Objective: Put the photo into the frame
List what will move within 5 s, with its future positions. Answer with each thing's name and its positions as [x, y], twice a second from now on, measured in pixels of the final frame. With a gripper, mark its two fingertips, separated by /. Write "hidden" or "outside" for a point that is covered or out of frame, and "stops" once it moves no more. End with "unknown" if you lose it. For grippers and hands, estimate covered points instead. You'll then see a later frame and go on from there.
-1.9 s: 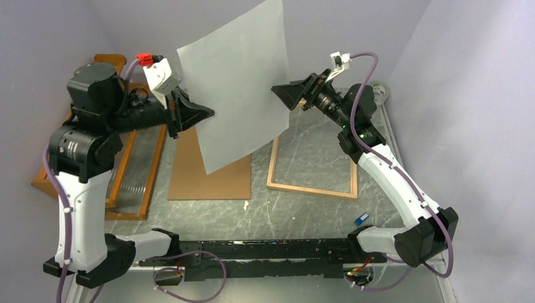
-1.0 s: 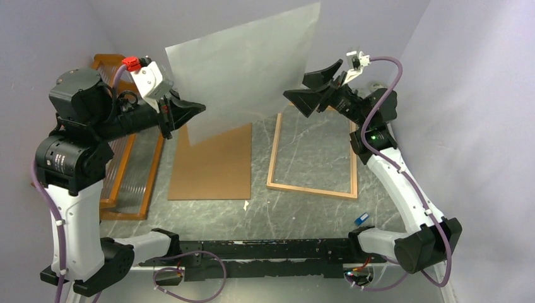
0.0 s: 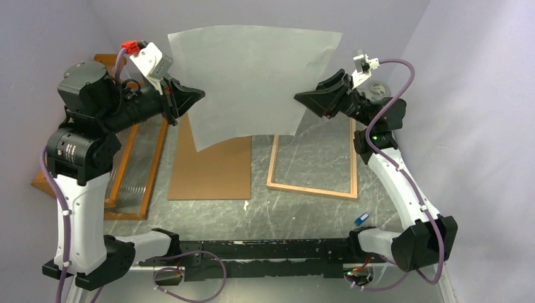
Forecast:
white photo sheet: [248, 82] [261, 80] [290, 104] [309, 130] [314, 143] [315, 146] [315, 146] [314, 146] [313, 146] stops
robot's left gripper: [204, 92]/[204, 92] [199, 81]/[218, 99] [201, 99]/[225, 102] [223, 128]/[242, 126] [230, 130]/[247, 127] [235, 140]/[251, 136] [245, 149]/[259, 143] [249, 156]/[265, 149] [260, 155]/[274, 149] [267, 161]/[277, 157] [259, 169]/[269, 166]
robot's right gripper: [295, 95]/[296, 90] [301, 91]/[301, 91] [318, 100]/[318, 100] [341, 142]/[341, 142] [345, 140]/[345, 140] [342, 135]/[342, 135] [333, 135]/[338, 136] [343, 135]/[363, 141] [346, 146]/[365, 156] [339, 149]/[356, 160] [331, 150]/[348, 161]

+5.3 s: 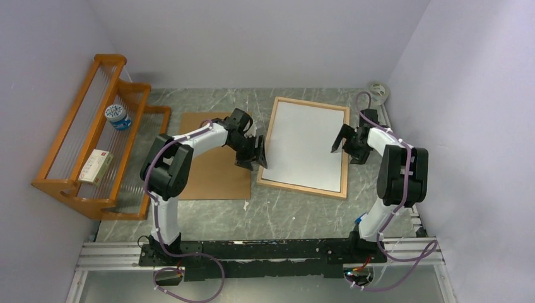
brown backing board: [213, 156] [213, 156] [213, 156] [213, 156] [213, 156] [213, 155] [217, 154] [229, 156] [238, 160] stops
robot's left gripper: [253, 169]/[267, 167] [213, 151]/[234, 149] [171, 145]/[192, 137] [171, 155]/[189, 146] [174, 160]/[190, 149] [175, 160]/[190, 149] [176, 160]/[191, 149] [194, 167]/[208, 156] [200, 170]/[213, 159] stops
robot's right gripper: [333, 151]/[351, 162] [304, 133]/[322, 140] [247, 151]/[261, 158] [236, 151]/[250, 158] [238, 155]/[252, 160] [236, 153]/[250, 160] [235, 140]/[248, 148] [257, 146]/[270, 154] [265, 152]/[279, 159] [264, 154]/[276, 160] [260, 150]/[264, 152]

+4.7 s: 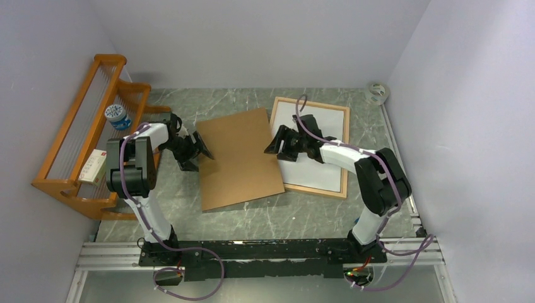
brown backing board: [237, 159] [236, 155] [238, 150] [241, 126] [245, 124] [233, 115] [194, 107] [168, 111] [167, 112] [177, 107] [188, 102]
robot's left gripper: [200, 171]/[213, 159] [201, 171]/[214, 159] [197, 168]/[212, 154] [200, 144]/[210, 131] [207, 122]/[208, 118] [202, 109]/[202, 109] [170, 94]/[170, 94] [155, 102]/[155, 102] [156, 102]/[156, 102] [157, 102]/[157, 102] [154, 100]/[171, 86]
robot's right gripper: [264, 151]/[275, 157] [258, 152]/[261, 154] [262, 148]/[262, 148] [271, 126]/[271, 127] [278, 129]/[278, 129] [285, 121]/[296, 127] [287, 106]/[307, 111] [203, 136]/[228, 126] [180, 162]/[199, 145] [197, 159]/[199, 157] [213, 150]/[213, 149]

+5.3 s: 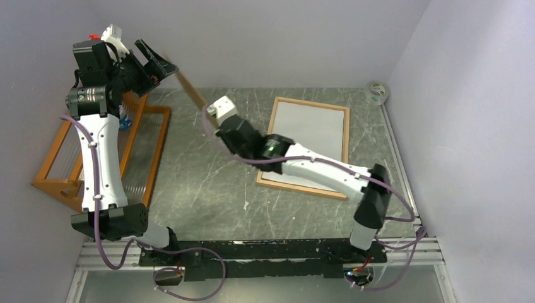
brown backing board: [194, 99] [228, 114] [238, 114] [236, 107] [238, 99] [238, 88] [240, 86] [245, 94] [255, 99] [279, 117] [309, 136]
robot's left gripper: [160, 82]/[177, 67] [177, 84]/[189, 71] [193, 139]/[203, 122] [204, 136]/[208, 119] [203, 103]/[203, 103] [199, 81]/[199, 81] [198, 77]/[198, 77] [207, 82]/[207, 82] [213, 85]/[213, 84] [212, 108]/[216, 92] [238, 140]/[247, 129]
robot's right gripper: [230, 134]/[231, 134] [253, 115]/[254, 115] [273, 113]/[273, 114] [277, 109]/[277, 109] [285, 113]/[285, 113] [292, 108]/[300, 119] [295, 89]/[304, 98] [283, 87]/[284, 96] [282, 93]/[282, 93] [307, 111]/[307, 111] [335, 132]/[335, 132]

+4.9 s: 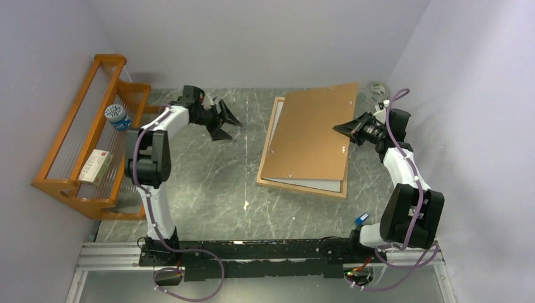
white photo sheet: [306, 146] [306, 146] [306, 146] [306, 146] [305, 146] [294, 147] [275, 149] [274, 149] [272, 150] [271, 150] hidden
brown backing board: [309, 136] [310, 138] [310, 139] [308, 138] [307, 138] [295, 142] [275, 147] [276, 148] [272, 150] stops
wooden picture frame: [307, 146] [307, 146] [307, 146] [307, 146] [306, 146] [294, 147] [275, 150] [274, 150] stops
robot's left gripper: [232, 137]/[241, 125] [251, 142]/[259, 135] [256, 146]/[261, 141] [258, 148]/[263, 143] [260, 149]/[265, 144] [255, 150]/[260, 146] [229, 156]/[235, 152] [227, 157]/[235, 151] stops
robot's right gripper: [334, 128]/[334, 128] [335, 134]/[335, 134] [332, 131]/[332, 131] [331, 130]/[331, 130] [329, 132]/[329, 133] [319, 132]/[319, 133] [291, 140]/[297, 148] [293, 141]/[307, 153] [288, 147]/[302, 156] [286, 144]/[304, 152] [297, 147]/[318, 153]

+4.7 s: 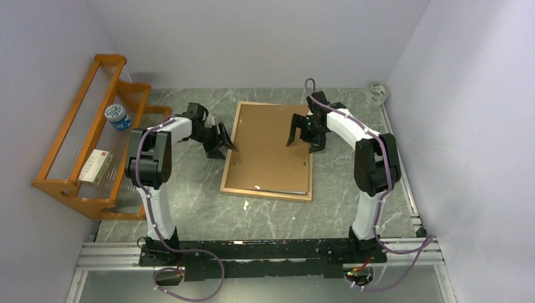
brown backing board: [271, 148] [271, 150] [267, 150] [262, 151] stops
wooden picture frame: [271, 151] [271, 151] [267, 151] [262, 152] stops
robot's left gripper: [225, 157]/[236, 150] [224, 155]/[235, 148] [225, 155]/[229, 152] [217, 162]/[221, 160] stops
robot's right gripper: [288, 145]/[309, 152] [299, 151]/[320, 157] [297, 158]/[308, 160] [287, 155]/[303, 156] [290, 167]/[307, 166] [295, 167]/[306, 167] [295, 167]/[308, 168] [298, 167]/[304, 168] [294, 166]/[304, 169] [297, 166]/[304, 169] [299, 167]/[304, 168]

